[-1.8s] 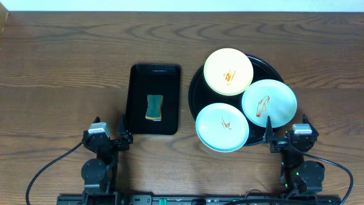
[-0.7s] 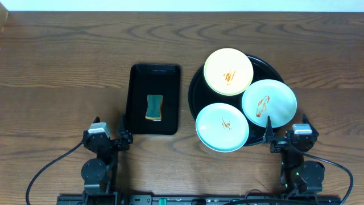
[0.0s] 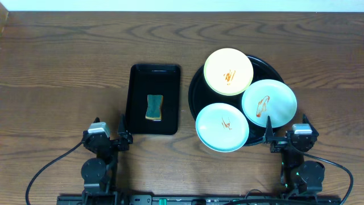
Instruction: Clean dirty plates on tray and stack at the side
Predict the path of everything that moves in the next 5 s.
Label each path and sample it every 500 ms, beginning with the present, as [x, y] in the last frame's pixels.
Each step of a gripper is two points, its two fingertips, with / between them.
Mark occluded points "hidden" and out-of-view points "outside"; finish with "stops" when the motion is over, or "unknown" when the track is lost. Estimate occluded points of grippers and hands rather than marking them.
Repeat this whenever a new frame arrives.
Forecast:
robot's left gripper: [97, 120]/[120, 116] [96, 117]/[119, 112] [102, 100]/[125, 96] [128, 103]/[150, 105] [130, 93]/[151, 96] [141, 97]/[157, 99] [148, 104]/[161, 106] [148, 104]/[161, 106] [151, 106]/[158, 107] [154, 105]/[155, 105] [153, 101]/[154, 101]
robot's right gripper: [269, 117]/[302, 116] [269, 117]/[301, 117] [266, 116]/[297, 116] [247, 118]/[273, 116] [242, 123]/[264, 123] [240, 126]/[260, 128] stops

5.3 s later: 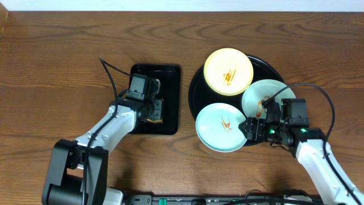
green and yellow sponge: [155, 110] [160, 101] [162, 95] [162, 101] [162, 104] [162, 104] [162, 104] [162, 104] [162, 104] [162, 103] [161, 101]
light blue plate: [222, 127] [218, 125] [215, 120] [215, 120] [214, 120] [214, 120] [214, 119] [213, 122] [211, 123] [212, 118] [214, 120]
robot's left gripper: [154, 108]/[155, 108] [157, 98]/[158, 99] [157, 92]/[160, 93] [157, 92]/[160, 93] [153, 96]/[162, 97] [152, 100]/[162, 101] [151, 102]/[164, 103] [151, 102]/[164, 103] [154, 102]/[166, 105] [153, 103]/[166, 105] [158, 101]/[160, 101]
robot's right gripper: [240, 126]/[256, 129] [241, 129]/[244, 130] [244, 122]/[244, 122] [238, 123]/[243, 124] [234, 125]/[242, 127] [235, 125]/[242, 128] [232, 127]/[237, 128] [235, 128]/[235, 128] [235, 127]/[235, 127] [236, 122]/[236, 122] [238, 123]/[238, 123]

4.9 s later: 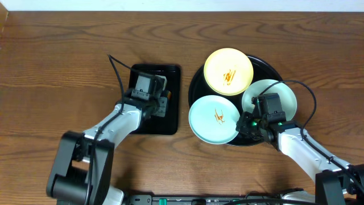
green and yellow sponge: [162, 102] [161, 94] [160, 95] [170, 97] [174, 95] [177, 93] [192, 90] [208, 88] [211, 97] [214, 106] [192, 97]
robot's left gripper: [159, 103]/[160, 103] [158, 93]/[159, 94] [158, 95]/[159, 95] [172, 99]/[173, 99] [175, 92]/[176, 92] [177, 92]/[178, 92] [175, 94]/[176, 94] [206, 89]/[207, 89] [227, 114]/[228, 114] [217, 111]/[218, 111] [198, 100]/[199, 100]

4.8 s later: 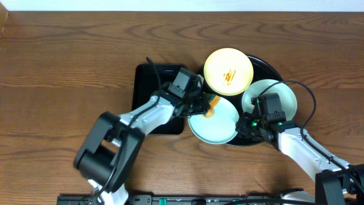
green and yellow sponge: [209, 105] [172, 88] [154, 87] [154, 87] [154, 88] [154, 88] [154, 88] [154, 88] [154, 88] [162, 87] [198, 96]
light blue plate: [214, 120] [214, 120] [219, 108] [247, 87] [274, 66] [291, 76] [309, 86] [313, 88] stops
light blue plate: [269, 103] [269, 103] [269, 103] [269, 103] [269, 103] [269, 103] [269, 103] [269, 103] [268, 101] [253, 104] [235, 112]
robot's left gripper: [207, 106]/[208, 106] [167, 90]/[168, 90] [151, 89]/[152, 89] [151, 89]/[152, 89] [151, 89]/[152, 89] [151, 89]/[152, 89] [151, 89]/[152, 89] [151, 89]/[152, 89] [151, 89]/[152, 89] [152, 89]/[153, 89] [196, 95]/[197, 95]
robot's right gripper: [237, 124]/[237, 124] [237, 123]/[237, 123] [247, 104]/[247, 104] [324, 61]/[324, 61] [308, 60]/[308, 60] [351, 79]/[351, 79] [346, 100]/[346, 101] [295, 106]/[304, 112] [287, 114]/[287, 114] [282, 107]/[282, 107] [260, 118]/[260, 118]

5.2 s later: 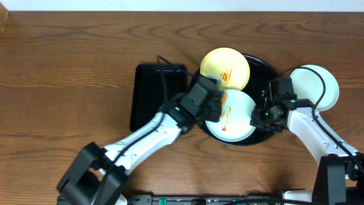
green and yellow sponge: [219, 102] [217, 102] [215, 102] [218, 106] [226, 112] [228, 113] [235, 112] [225, 101] [203, 82] [164, 78] [152, 85]
light blue plate: [231, 115] [229, 115] [228, 114] [227, 114] [227, 115] [227, 114] [228, 115] [228, 115] [227, 114] [230, 113] [242, 98]
yellow plate: [225, 71] [231, 71] [237, 72] [239, 72] [239, 72] [242, 72] stops
robot's left gripper: [215, 103]/[216, 104] [230, 120]/[231, 121] [216, 114]/[218, 114] [208, 95]/[209, 95] [226, 124]/[227, 124] [213, 114]/[215, 114] [230, 105]/[232, 105] [224, 110]/[225, 110] [197, 84]/[198, 85] [158, 80]/[159, 80] [148, 86]/[150, 86]
robot's right gripper: [255, 122]/[255, 122] [254, 122]/[254, 122] [252, 122]/[252, 122] [252, 122]/[252, 122] [252, 122]/[252, 122] [251, 122]/[251, 122] [252, 123]/[252, 123] [252, 123]/[252, 123] [252, 123]/[252, 123] [257, 113]/[257, 113] [267, 91]/[267, 91]

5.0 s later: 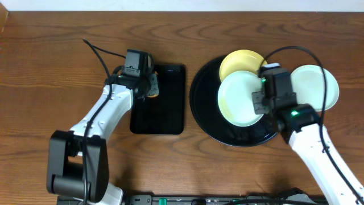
light blue plate: [242, 98] [256, 105] [256, 103] [255, 102] [254, 101] [251, 99] [266, 90] [311, 79] [316, 84] [313, 87] [313, 87]
yellow plate: [245, 73] [245, 73] [244, 73] [243, 74] [241, 75] [239, 77] stops
robot's right gripper: [267, 91]/[267, 91] [266, 80]/[266, 80] [288, 91]/[289, 91] [284, 94]/[295, 95] [275, 97]/[283, 98] [274, 101]/[274, 101] [290, 85]/[290, 85] [338, 92]/[338, 92] [343, 92]/[347, 98] [297, 69]/[308, 75] [265, 73]/[277, 75]

